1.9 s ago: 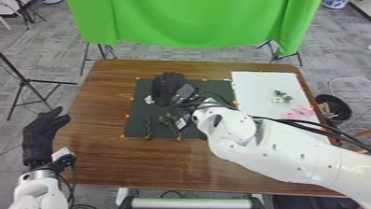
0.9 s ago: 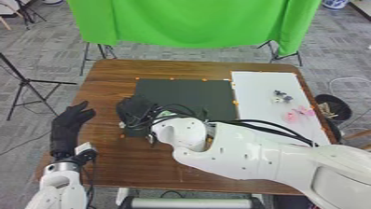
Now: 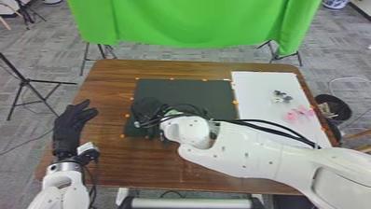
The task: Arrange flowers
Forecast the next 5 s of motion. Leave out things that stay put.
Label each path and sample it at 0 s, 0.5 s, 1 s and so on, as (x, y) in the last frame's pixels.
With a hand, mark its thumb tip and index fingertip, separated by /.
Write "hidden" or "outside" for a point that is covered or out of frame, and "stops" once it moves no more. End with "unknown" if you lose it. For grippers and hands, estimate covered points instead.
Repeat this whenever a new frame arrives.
round pink rose: (290, 117) (290, 117) hidden hidden (290, 117) hidden (292, 121) (250, 111) (199, 99) (151, 92) (148, 106)
left hand: (96, 111)/(89, 100) (97, 113)/(89, 102) (95, 113)/(87, 101) (94, 114)/(85, 102) (94, 115)/(85, 103) (95, 116)/(86, 104) (96, 117)/(87, 105) (98, 115)/(89, 103) (100, 112)/(92, 101) (103, 109)/(95, 98) (108, 111)/(99, 100)
right hand: (141, 122)/(136, 118) (143, 122)/(136, 117) (165, 93)/(166, 74) (223, 92)/(232, 70) (267, 111)/(279, 93) (275, 122)/(287, 109) (286, 123)/(291, 118) (248, 112)/(250, 109) (197, 98)/(199, 96) (148, 90)/(151, 87) (145, 104)/(147, 101)

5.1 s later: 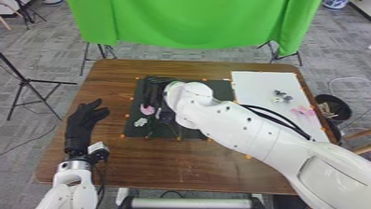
pink lily: (303, 112) (303, 112) (303, 112) (303, 112) hidden (303, 112) (303, 112) (303, 112) (246, 104) (188, 95) (143, 91)
left hand: (108, 111)/(100, 100) (110, 111)/(102, 100) (111, 111)/(104, 100) (112, 111)/(104, 100) (108, 114)/(101, 102) (108, 117)/(100, 105) (110, 118)/(101, 106) stops
right hand: (145, 107)/(147, 104) (147, 107)/(149, 104) (147, 107)/(149, 104) (144, 107)/(148, 103) (162, 67)/(162, 53) (300, 62)/(316, 51) (301, 100)/(317, 96) (296, 120)/(305, 113) (244, 110)/(248, 103) (193, 100)/(191, 93) (152, 93)/(146, 87)

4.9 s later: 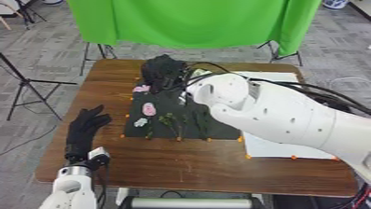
pink lily: (142, 89) (148, 99) (155, 107) (164, 114) stops
right hand: (151, 92)/(145, 85) (157, 99)/(151, 93) (163, 106)/(156, 100) (166, 107)/(158, 98) (181, 99)/(177, 85) (245, 74)/(250, 53) (258, 101)/(263, 87) (263, 109)/(268, 97) (265, 107)/(270, 96) (270, 108)/(274, 99) (276, 110)/(275, 104)

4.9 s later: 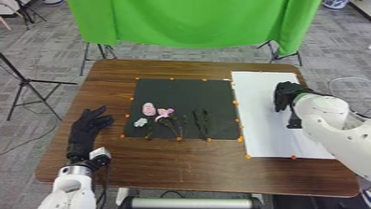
white daisy: hidden hidden hidden hidden (169, 108) (179, 107) (184, 107) stops
right hand: (277, 110)/(276, 104) (275, 110)/(273, 104) (236, 109)/(235, 104) (197, 108)/(197, 104) (168, 107)/(169, 104) (178, 106)/(179, 103) (182, 106)/(185, 103) (182, 106)/(186, 103) (178, 103)/(186, 102) (172, 99)/(185, 101) (193, 95)/(207, 93)

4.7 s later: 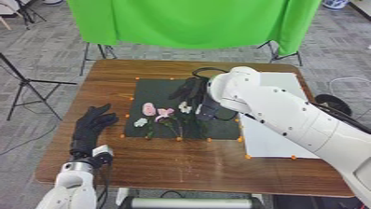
left hand: (118, 118)/(110, 105) (116, 120)/(109, 107) (115, 121)/(108, 108) (102, 117)/(94, 104) (91, 112)/(83, 100) (93, 111)/(86, 101) (94, 111)/(87, 101) (92, 112)/(85, 102) (92, 114)/(85, 103) (94, 114)/(87, 103) (97, 115)/(89, 103)
right hand: (169, 98)/(184, 100) (208, 94)/(223, 88) (247, 90)/(261, 76) (269, 95)/(283, 79) (281, 103)/(293, 87) (287, 104)/(295, 92) (287, 106)/(290, 100) (239, 90)/(241, 86) (201, 99)/(203, 96) (197, 109)/(199, 105) (201, 108)/(204, 101)

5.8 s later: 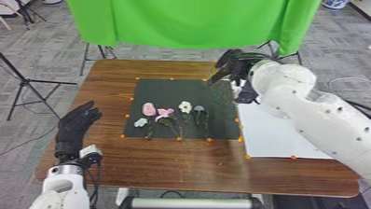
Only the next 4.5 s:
dark blue-green flower sprig: hidden (280, 93) hidden hidden hidden hidden hidden hidden hidden (220, 121)
right hand: (209, 83)/(216, 67) (268, 90)/(277, 70) (272, 101)/(274, 91) (274, 89)/(273, 83) (274, 79)/(270, 75) (244, 104)/(238, 100) (224, 125)/(220, 121) (216, 128)/(210, 121) (225, 109)/(221, 96) (242, 86)/(240, 73)

